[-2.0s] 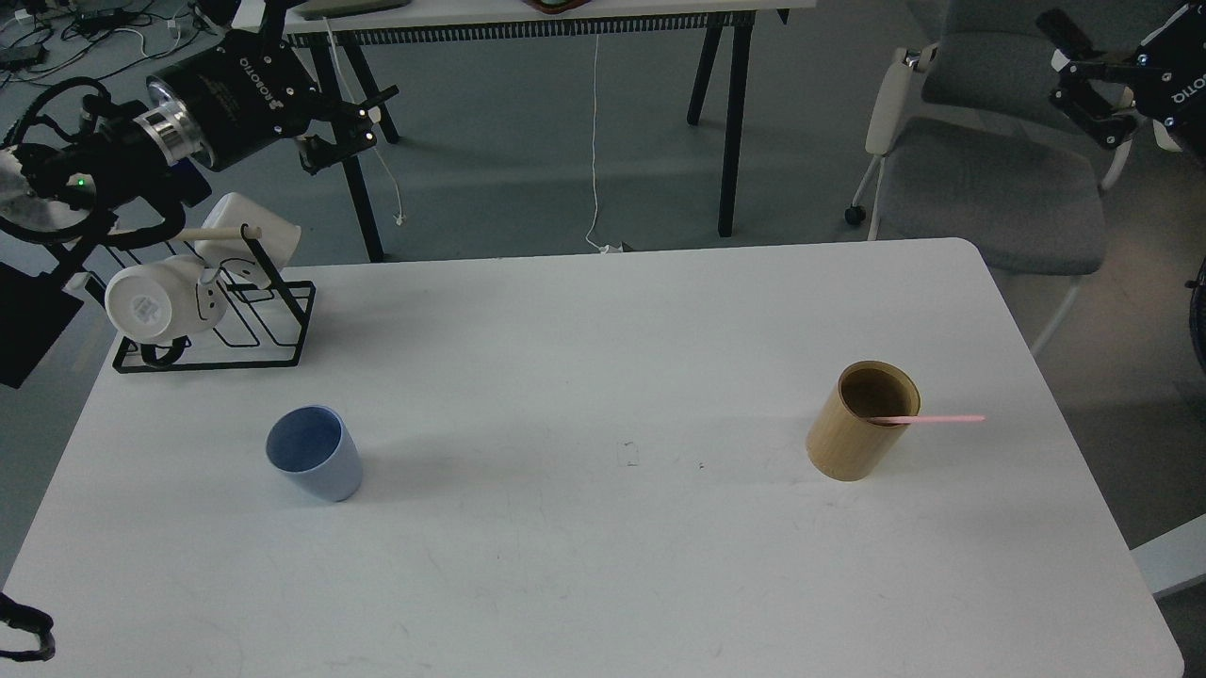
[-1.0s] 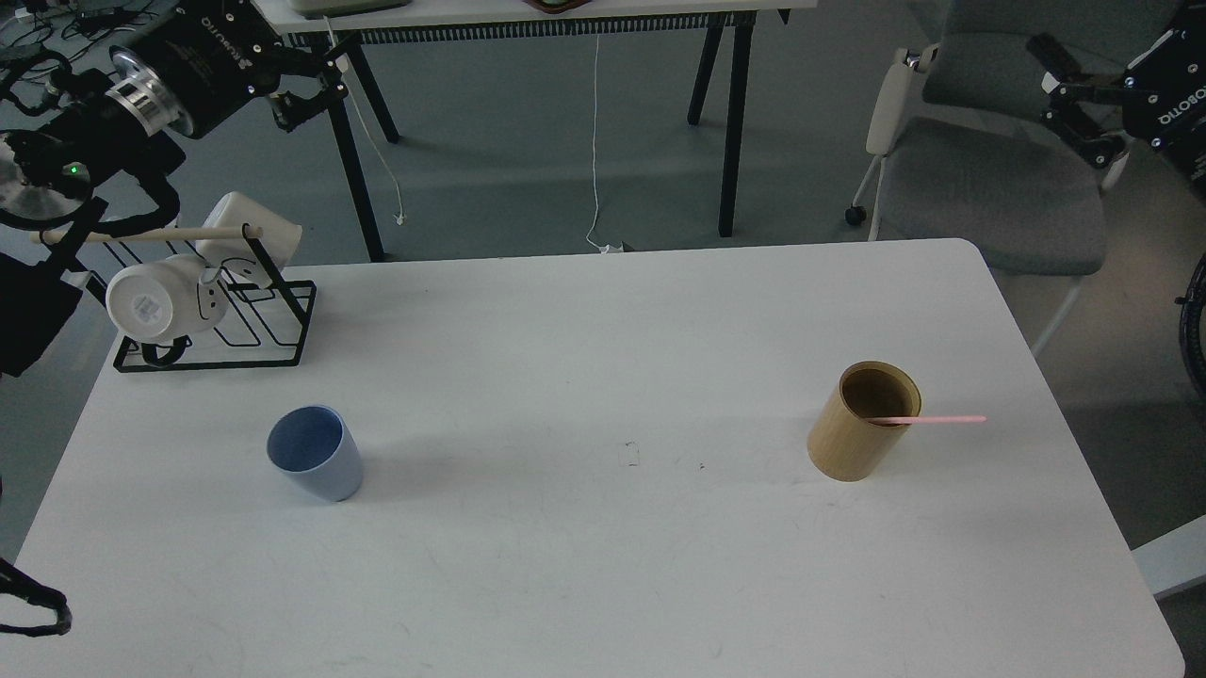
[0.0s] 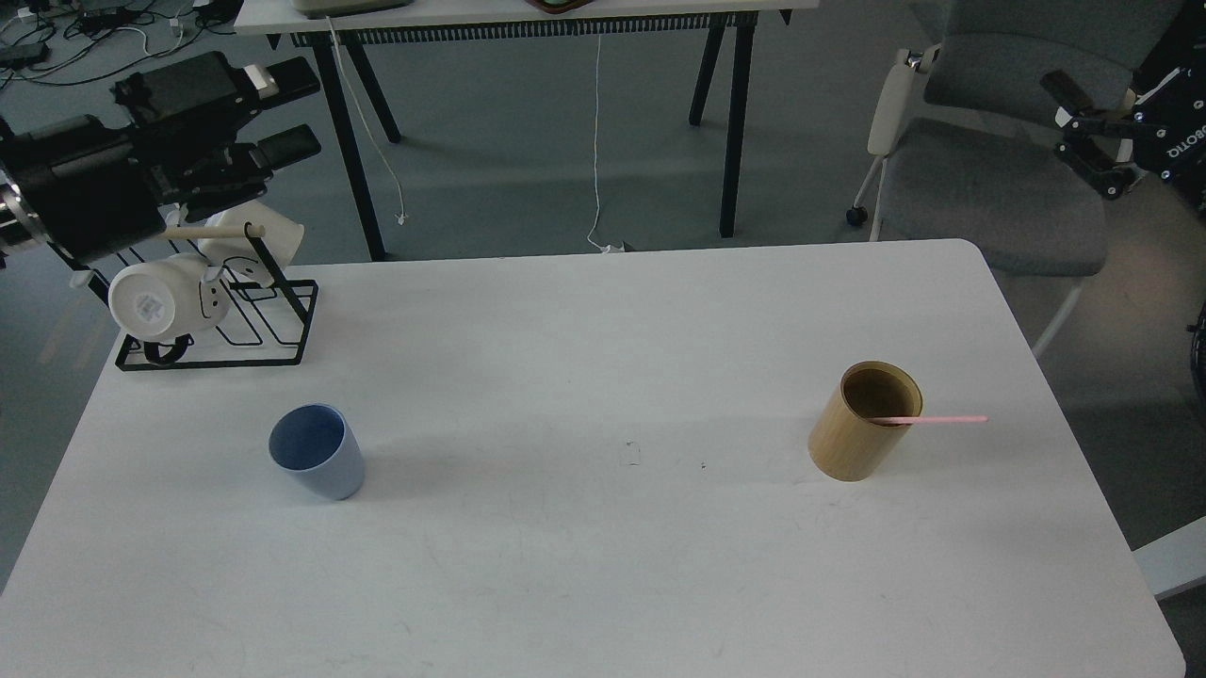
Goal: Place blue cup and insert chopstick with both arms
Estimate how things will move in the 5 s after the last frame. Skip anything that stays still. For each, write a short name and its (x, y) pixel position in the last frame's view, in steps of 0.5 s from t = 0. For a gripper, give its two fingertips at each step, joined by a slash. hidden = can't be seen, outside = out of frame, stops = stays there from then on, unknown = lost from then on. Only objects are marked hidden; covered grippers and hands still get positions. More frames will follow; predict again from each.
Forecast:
blue cup: (315, 452) (315, 452) (315, 452) (315, 452) (315, 452) (315, 452) (335, 437) (545, 378) (654, 393) (665, 404) (631, 391)
robot's left gripper: (312, 84)/(311, 146) (368, 219)/(330, 218) (315, 415)/(261, 371) (307, 423)/(250, 391) (313, 438)/(270, 416) (298, 421)/(296, 420) (304, 408)/(304, 408) (497, 348)/(497, 348) (645, 344)/(645, 344) (654, 372)/(654, 372) (590, 354)/(590, 354)
robot's right gripper: outside/(1051, 67) outside/(1063, 67) outside/(1068, 89) outside/(1071, 95) (1169, 2)/(1072, 103) (1167, 9)/(1070, 108) (1165, 14)/(1070, 113) outside/(1199, 74) outside outside outside

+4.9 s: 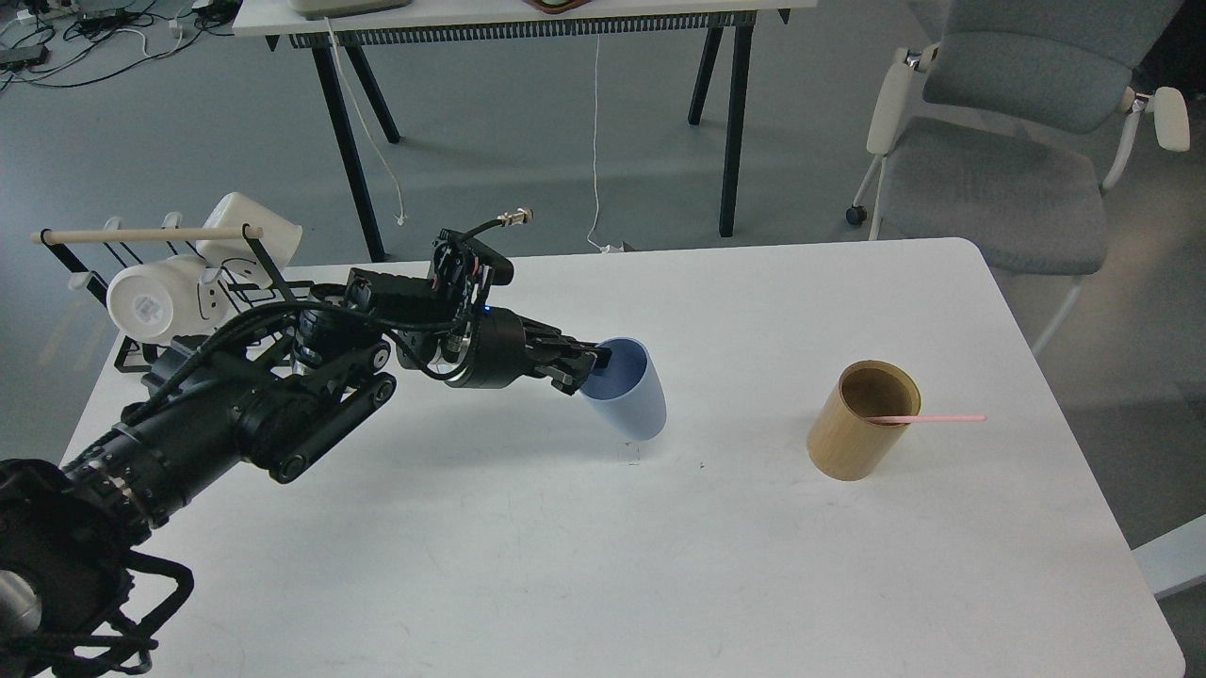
blue cup: (624, 390) (649, 392) (626, 390) (589, 396) (576, 412) (555, 417) (543, 421) (543, 423) stops
robot's left gripper: (604, 354)/(604, 354) (614, 357)/(614, 357) (589, 339)/(589, 339) (576, 367)/(576, 367) (540, 376)/(540, 376) (523, 382)/(522, 382) (524, 387)/(521, 385) (525, 389)/(518, 384) (532, 394)/(521, 384) (545, 389)/(519, 367) (557, 304)/(522, 280)

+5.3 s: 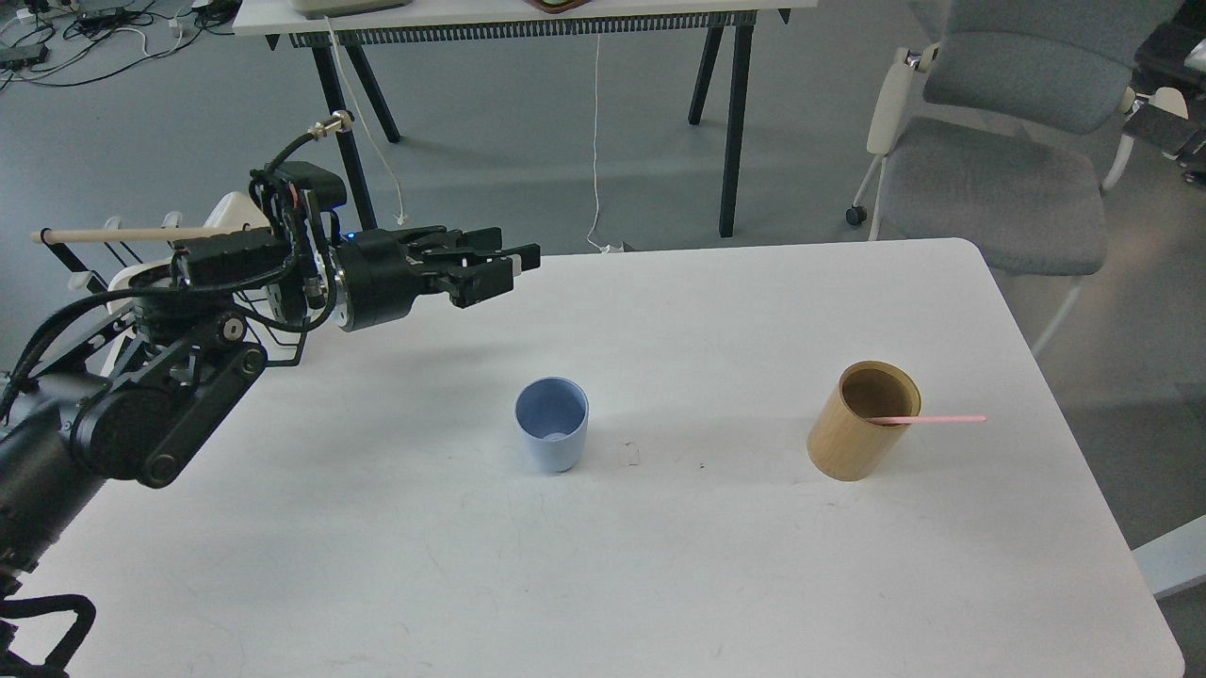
pink chopstick: (910, 420) (910, 420) (910, 420) (910, 420) (912, 420) (919, 408) (937, 359) (923, 265) (802, 215) (655, 311) (632, 334)
robot's left gripper: (534, 252)/(497, 235) (520, 182)/(513, 211) (521, 205)/(514, 234) (514, 220)/(507, 250) (513, 225)/(505, 257) (518, 233)/(510, 265) (518, 241)/(511, 273) (530, 254)/(522, 285) (532, 262)/(523, 293) (473, 288)/(463, 319) (475, 292)/(464, 324)
robot's right gripper: (1153, 36)/(1134, 112) (1014, 347)/(1068, 337) (947, 442)/(990, 434) (934, 414)/(959, 410) (936, 403)/(949, 401) (942, 398)/(942, 398) (990, 322)/(990, 322) (1036, 235)/(1036, 235) (842, 136)/(842, 136) (694, 264)/(694, 264) (662, 288)/(662, 288)

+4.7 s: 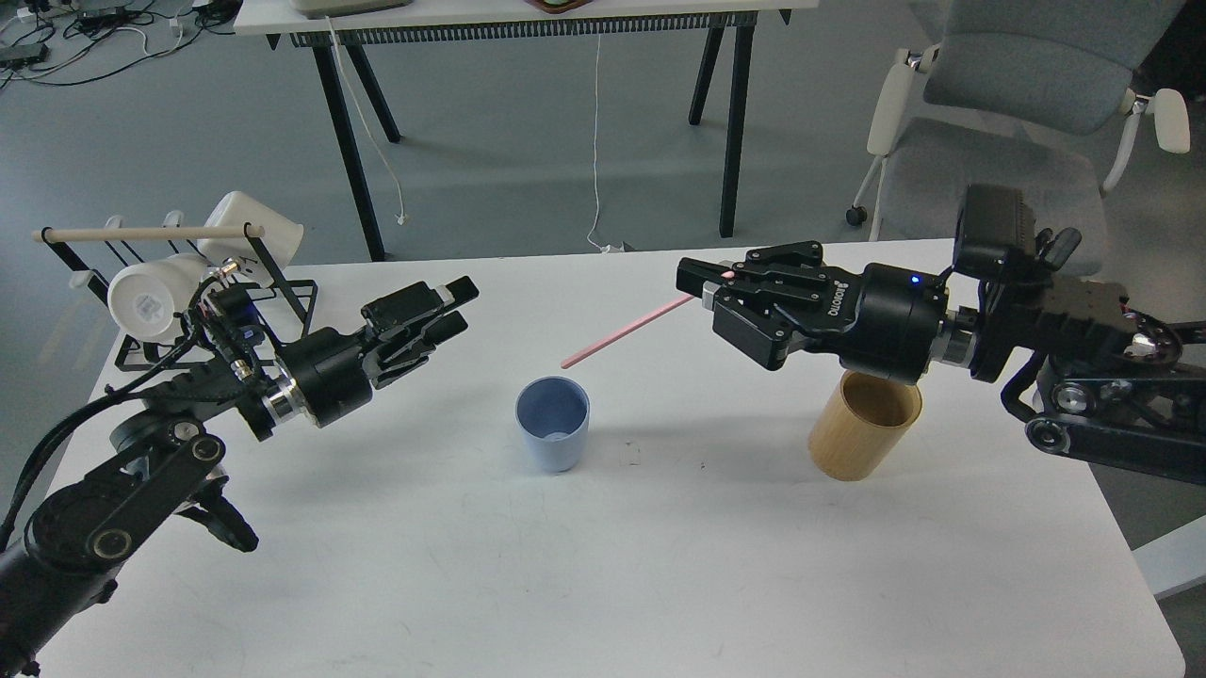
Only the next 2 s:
pink chopstick: (644, 322) (619, 346) (610, 376) (596, 388) (586, 382)
robot's left gripper: (471, 290)/(461, 322) (473, 294)/(462, 326) (471, 301)/(460, 333) (470, 301)/(459, 333) (445, 254)/(448, 295)
robot's right gripper: (678, 277)/(678, 276) (644, 306)/(644, 305) (613, 331)/(631, 303) (606, 304)/(647, 252) outside/(913, 66)

